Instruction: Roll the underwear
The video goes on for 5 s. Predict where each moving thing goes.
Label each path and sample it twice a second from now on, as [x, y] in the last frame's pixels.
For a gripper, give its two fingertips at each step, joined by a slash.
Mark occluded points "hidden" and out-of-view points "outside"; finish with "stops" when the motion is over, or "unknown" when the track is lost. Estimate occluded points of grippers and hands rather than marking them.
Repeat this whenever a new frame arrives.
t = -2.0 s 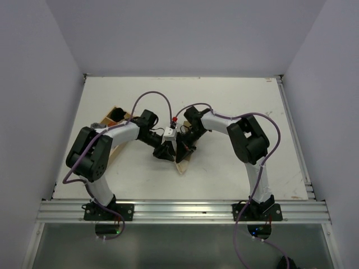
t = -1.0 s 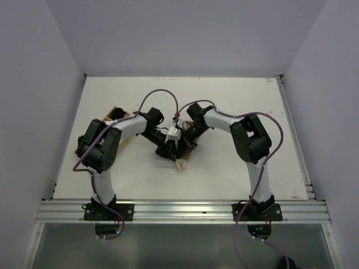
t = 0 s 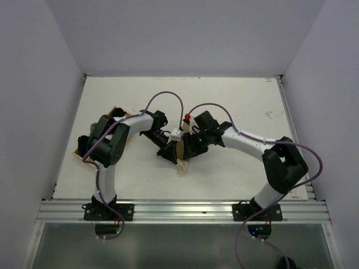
robot's left gripper: [178, 163]/[178, 163] [177, 162]/[177, 162] [178, 160]/[178, 160] [178, 160]/[178, 160] [178, 160]/[178, 160] [177, 160]/[177, 160] [175, 163]/[175, 163] [173, 162]/[173, 163] [171, 158]/[171, 160] [166, 149]/[168, 152] [160, 119]/[161, 121]
robot's right gripper: [184, 159]/[190, 156] [182, 157]/[190, 153] [176, 162]/[184, 157] [176, 168]/[184, 161] [178, 166]/[183, 162] [180, 164]/[180, 164] [182, 164]/[182, 164] [181, 161]/[181, 161] stops

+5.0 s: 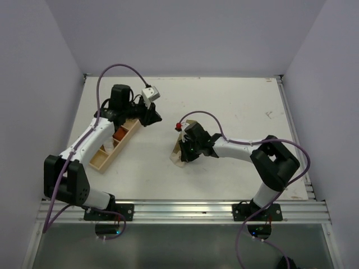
robot's left gripper: [160, 117]/[161, 118] [165, 100]/[165, 100] [162, 96]/[163, 97] [167, 142]/[168, 143] [165, 149]/[169, 153] [168, 148]/[170, 153] [173, 150]/[174, 153] [177, 147]/[177, 147] [168, 143]/[169, 145] [173, 147]/[173, 151] [174, 149]/[174, 150]
robot's right gripper: [182, 159]/[182, 159] [178, 156]/[178, 156] [178, 156]/[178, 156] [178, 157]/[178, 157] [178, 156]/[178, 156] [177, 156]/[177, 156] [177, 154]/[177, 154] [177, 154]/[177, 154] [178, 154]/[178, 154] [178, 153]/[178, 153] [177, 151]/[177, 151]

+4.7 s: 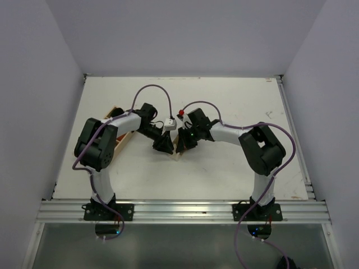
robot's left gripper: [174, 149]/[173, 153] [174, 147]/[174, 147] [174, 145]/[174, 145] [174, 145]/[174, 145] [174, 145]/[174, 145] [175, 144]/[175, 144] [175, 143]/[175, 143] [175, 144]/[175, 144] [175, 144]/[175, 144] [175, 144]/[175, 144] [175, 137]/[176, 143]
robot's right gripper: [177, 151]/[177, 151] [177, 151]/[177, 151] [177, 151]/[178, 151] [181, 145]/[183, 144] [173, 152]/[178, 148] [168, 151]/[172, 145] [172, 155]/[176, 149] [173, 154]/[177, 148] [171, 154]/[174, 148] [172, 153]/[175, 148] [174, 155]/[174, 154]

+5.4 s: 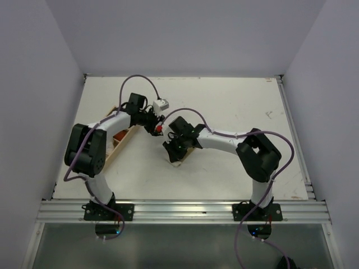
olive underwear with cream waistband: [186, 144] [195, 140] [197, 153] [196, 157] [196, 158] [198, 158] stops
robot's left gripper: [161, 129]/[165, 134] [154, 119]/[159, 125] [172, 145]/[170, 151] [179, 159]/[176, 165] [184, 165]/[181, 169] [185, 169]/[185, 170] [189, 169]/[188, 169] stops
robot's right gripper: [172, 160]/[172, 160] [182, 156]/[183, 156] [184, 167]/[184, 167] [182, 169]/[182, 169] [182, 169]/[182, 170] [185, 170]/[187, 170] [197, 165]/[203, 165] [195, 172]/[202, 168] [189, 177]/[196, 170] [187, 175]/[192, 169] [188, 172]/[190, 171]

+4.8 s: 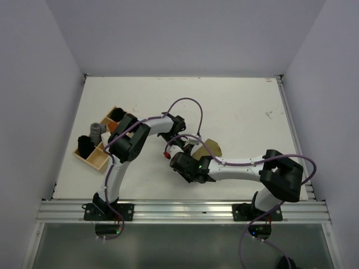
olive underwear with cream waistband: [200, 158] [201, 157] [202, 159] [201, 162] [197, 168] [198, 170] stops
robot's left gripper: [190, 169]/[189, 170] [189, 167]/[188, 169] [183, 156]/[182, 159] [168, 133]/[170, 138] [165, 100]/[168, 105] [178, 148]/[178, 152] [188, 167]/[186, 171] [186, 179]/[184, 182] [188, 180]/[186, 182] [188, 181]/[188, 182] [191, 181]/[191, 181]
robot's right gripper: [187, 174]/[189, 171] [188, 172]/[189, 171] [187, 171]/[188, 171] [189, 171]/[190, 171] [184, 180]/[184, 180] [186, 182]/[187, 182] [186, 184]/[186, 184] [187, 184]/[187, 184] [187, 185]/[187, 185] [189, 181]/[191, 182] [208, 174]/[214, 175]

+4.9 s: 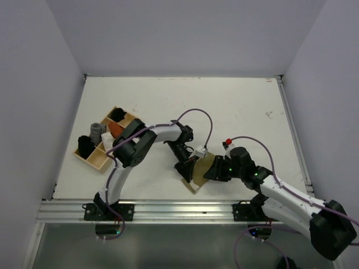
olive underwear with cream waistband: [200, 171] [200, 171] [200, 171] [200, 171] [200, 170] [199, 169] [197, 169] [197, 169] [195, 167] [193, 169] [192, 171]
robot's left gripper: [191, 181]/[190, 182] [192, 181]/[191, 181] [193, 179]/[193, 180] [193, 179]/[193, 180] [194, 179]/[193, 180] [191, 180]/[190, 182] [183, 172]/[183, 175] [171, 143]/[174, 146] [158, 89]/[161, 91] [169, 105]/[169, 106] [175, 145]/[175, 148]
robot's right gripper: [203, 176]/[208, 177] [205, 168]/[214, 167] [191, 182]/[198, 176] [191, 185]/[197, 178] [191, 184]/[195, 181] [191, 186]/[193, 184] [189, 186]/[191, 184] [189, 185]/[191, 184] [186, 181]/[188, 180] [183, 183]/[184, 183] [182, 185]/[183, 185]

